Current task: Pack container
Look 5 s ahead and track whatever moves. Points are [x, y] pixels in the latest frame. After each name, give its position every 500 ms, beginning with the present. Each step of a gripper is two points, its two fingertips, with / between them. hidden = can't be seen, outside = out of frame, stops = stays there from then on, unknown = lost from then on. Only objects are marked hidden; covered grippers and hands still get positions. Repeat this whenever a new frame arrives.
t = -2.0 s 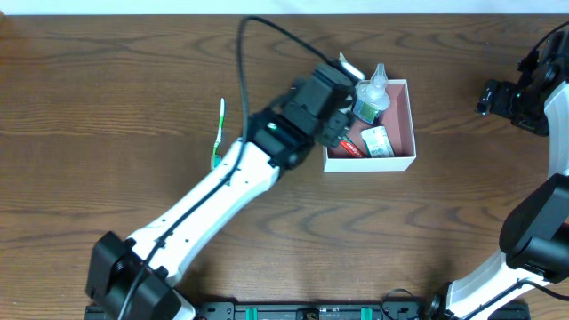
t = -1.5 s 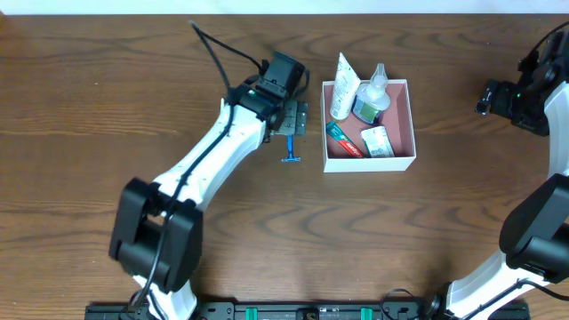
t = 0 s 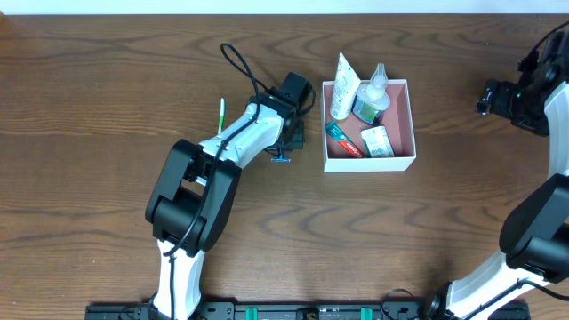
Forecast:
blue disposable razor: [281, 140] hidden hidden hidden hidden [373, 124] stops
robot's left gripper: [280, 141]/[283, 141] [285, 111]/[287, 111] [380, 101]/[381, 102] [380, 112]/[383, 115] [365, 112]/[377, 125] [271, 90]/[309, 113] [195, 112]/[227, 113] [200, 126]/[226, 126] [203, 126]/[229, 126] [204, 131]/[230, 131] [208, 133]/[232, 132]

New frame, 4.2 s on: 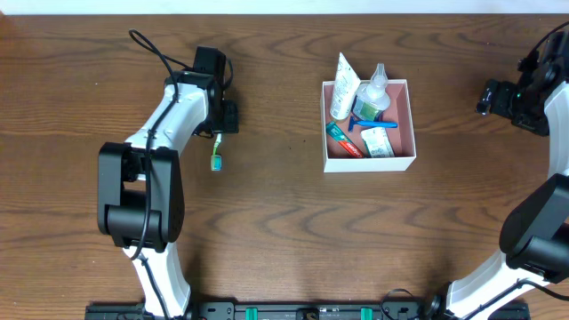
green and white toothbrush: [219, 135] [219, 135] [219, 135] [220, 135] [224, 132] [268, 98] [361, 85] [376, 110] [364, 133] [361, 138] [361, 138]
robot's left gripper: [203, 127]/[229, 127] [205, 135]/[230, 135] [210, 132]/[232, 132] [214, 133]/[229, 133] [221, 133]/[222, 133] [245, 69]/[246, 69] [369, 89]/[370, 90] [376, 106]/[378, 108] [363, 107]/[374, 119] [318, 103]/[353, 144] [289, 141]/[322, 181]

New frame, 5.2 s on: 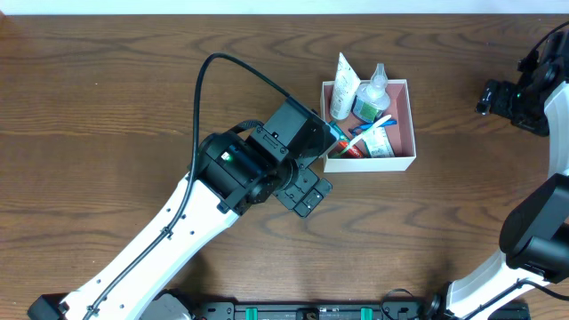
robot's left gripper: [280, 153]/[317, 189] [271, 138]/[311, 165] [207, 176]/[249, 189] [179, 181]/[224, 187] [173, 184]/[218, 189] [168, 184]/[214, 187] [169, 178]/[214, 182] stops
robot's right gripper: [479, 107]/[523, 123] [479, 107]/[523, 123] [479, 107]/[523, 123] [479, 107]/[523, 123] [479, 107]/[523, 123] [479, 107]/[523, 123] [479, 107]/[523, 123] [479, 107]/[523, 123] [479, 107]/[523, 123] [479, 107]/[523, 123] [486, 96]/[534, 112]

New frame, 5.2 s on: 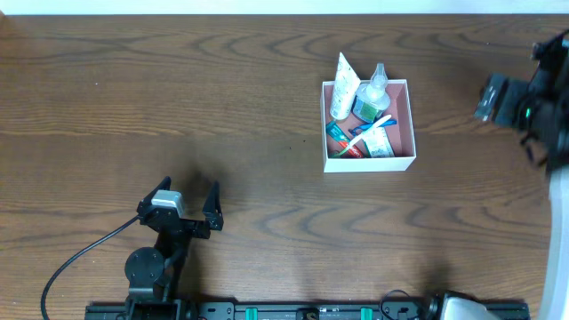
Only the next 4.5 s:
robot's right gripper: [482, 91]/[538, 103] [457, 171]/[516, 178] [411, 164]/[462, 158] [401, 176]/[449, 168] [397, 183]/[444, 175] stops

